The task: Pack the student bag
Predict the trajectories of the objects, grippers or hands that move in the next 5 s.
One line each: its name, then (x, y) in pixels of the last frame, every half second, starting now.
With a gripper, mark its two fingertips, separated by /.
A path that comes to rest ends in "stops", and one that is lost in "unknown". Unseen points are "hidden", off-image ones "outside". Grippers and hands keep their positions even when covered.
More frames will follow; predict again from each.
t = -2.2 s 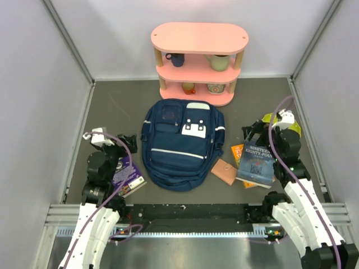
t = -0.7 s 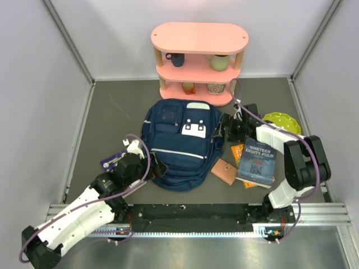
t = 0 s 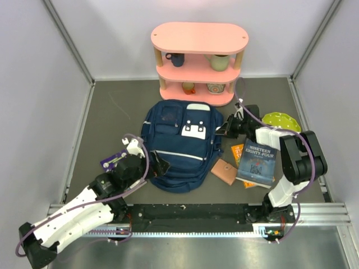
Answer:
navy blue backpack: (181, 145) (189, 138) (190, 144) (190, 146) (190, 146) (188, 144) (185, 142) stops
robot's left gripper: (153, 166)/(169, 164) (158, 156)/(174, 157) (195, 164)/(213, 176) (199, 160)/(210, 168) (204, 163)/(212, 169) (202, 156)/(202, 156) (195, 157)/(195, 157) (195, 160)/(195, 160) (181, 144)/(192, 154) (206, 169)/(216, 175) (203, 163)/(215, 165)
robot's right gripper: (215, 134)/(215, 134) (219, 121)/(219, 121) (221, 137)/(221, 137) (221, 138)/(221, 138) (221, 139)/(221, 139) (221, 136)/(226, 138) (212, 135)/(223, 140) (210, 138)/(212, 140) stops

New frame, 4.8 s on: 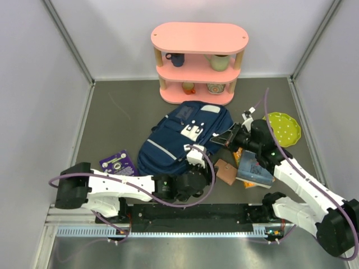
navy blue backpack: (185, 142) (185, 143) (185, 143) (186, 143) (187, 142) (188, 141) (191, 142) (193, 143) (196, 143) (196, 143) (197, 146)
robot's left gripper: (205, 163)/(217, 167) (202, 160)/(212, 161) (201, 157)/(204, 157) (203, 154)/(205, 154) (205, 154)/(205, 154) (197, 160)/(197, 160) (197, 176)/(197, 176) (201, 182)/(201, 182) (208, 182)/(208, 182) (208, 182)/(208, 182) (182, 187)/(182, 187)
robot's right gripper: (211, 140)/(211, 140) (211, 140)/(211, 140) (211, 140)/(211, 140) (211, 139)/(211, 139) (212, 138)/(212, 138) (217, 136)/(217, 136) (220, 135)/(221, 136) (231, 140)/(242, 146) (213, 166)/(221, 173) (215, 164)/(215, 164) (226, 158)/(226, 158)

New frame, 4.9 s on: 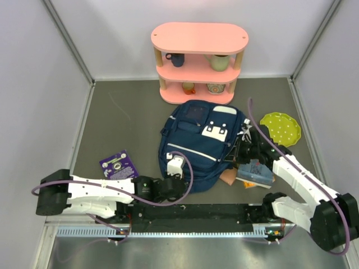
navy blue backpack: (199, 145) (185, 149) (180, 151) (180, 148) (180, 146) (181, 146) (183, 145) (183, 144) (183, 145) (175, 146) (171, 146)
robot's left gripper: (185, 186)/(185, 186) (186, 198)/(186, 198) (191, 192)/(191, 192) (200, 185)/(200, 185) (205, 183)/(205, 183) (205, 183)/(205, 183) (182, 183)/(182, 183) (157, 174)/(157, 174) (151, 167)/(166, 166) (156, 137)/(177, 140) (192, 130)/(209, 135)
robot's right gripper: (225, 159)/(225, 159) (220, 154)/(220, 154) (214, 139)/(230, 139) (215, 166)/(225, 170) (210, 163)/(217, 168) (214, 166)/(214, 166) (220, 149)/(220, 149) (220, 143)/(220, 143) (217, 142)/(217, 142) (202, 148)/(205, 150) (252, 127)/(265, 140)

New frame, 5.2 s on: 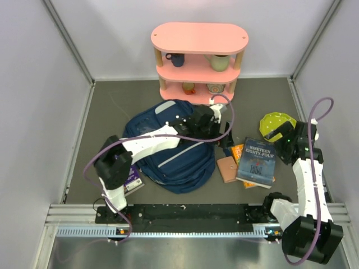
blue Nineteen Eighty-Four book: (256, 163) (256, 163) (254, 161) (250, 157) (247, 156) (245, 155) (243, 153) (241, 152) (239, 150) (234, 140) (221, 119)
robot's left gripper: (218, 140)/(234, 144) (230, 149)/(245, 152) (235, 160)/(249, 163) (234, 159)/(247, 162) (232, 159)/(240, 160) (229, 157)/(237, 158) (228, 157)/(236, 157) (232, 153)/(233, 153) (235, 147)/(240, 146) (233, 144)/(235, 144) (216, 113)/(218, 113)
robot's right gripper: (266, 137)/(278, 153) (264, 147)/(276, 162) (261, 152)/(267, 158) (260, 150)/(263, 152) (257, 148)/(260, 151) (253, 148)/(255, 150) (251, 146)/(253, 148) (252, 145)/(254, 147) (246, 148)/(249, 150) (240, 146)/(249, 154) (235, 141)/(240, 148)

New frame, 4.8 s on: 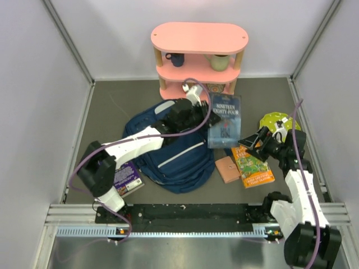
blue Nineteen Eighty-Four book: (224, 120) (214, 115) (213, 111) (211, 109) (210, 112) (211, 117) (230, 123) (236, 133) (237, 137) (240, 137) (241, 139)
robot's left gripper: (221, 119)/(223, 119) (210, 113)/(212, 113) (209, 108)/(211, 107) (208, 108)/(210, 108) (203, 109)/(205, 108) (194, 129)/(209, 128) (190, 156)/(206, 166) (192, 169)/(199, 175) (196, 173)/(200, 176) (198, 174)/(198, 174) (194, 146)/(194, 146)
robot's right gripper: (238, 142)/(245, 150) (225, 138)/(225, 146) (216, 130)/(214, 141) (214, 122)/(210, 131) (214, 125)/(213, 127) (217, 129)/(216, 130) (236, 131)/(237, 132) (241, 145)/(242, 146) (241, 147)/(242, 148) (241, 147)/(242, 148) (249, 148)/(250, 149)

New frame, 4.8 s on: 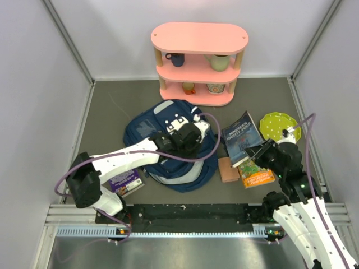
blue Nineteen Eighty-Four book: (243, 138) (234, 141) (220, 147) (205, 145) (192, 139) (182, 132) (180, 132) (173, 130) hidden (170, 137) hidden
robot's left gripper: (195, 156)/(195, 156) (187, 127)/(187, 127) (180, 119)/(180, 119) (180, 118)/(180, 118) (180, 117)/(180, 117) (179, 116)/(179, 116) (179, 115)/(179, 115) (182, 117)/(182, 117) (182, 118)/(182, 118) (179, 119)/(179, 119) (180, 125)/(182, 125)
robot's right gripper: (246, 149)/(247, 150) (241, 151)/(242, 152) (227, 157)/(228, 158) (217, 150)/(217, 151) (198, 144)/(199, 146) (186, 135)/(187, 136) (187, 135)/(188, 136) (177, 134)/(177, 135) (173, 137)/(175, 140) (176, 139)/(185, 146) (208, 141)/(220, 147)

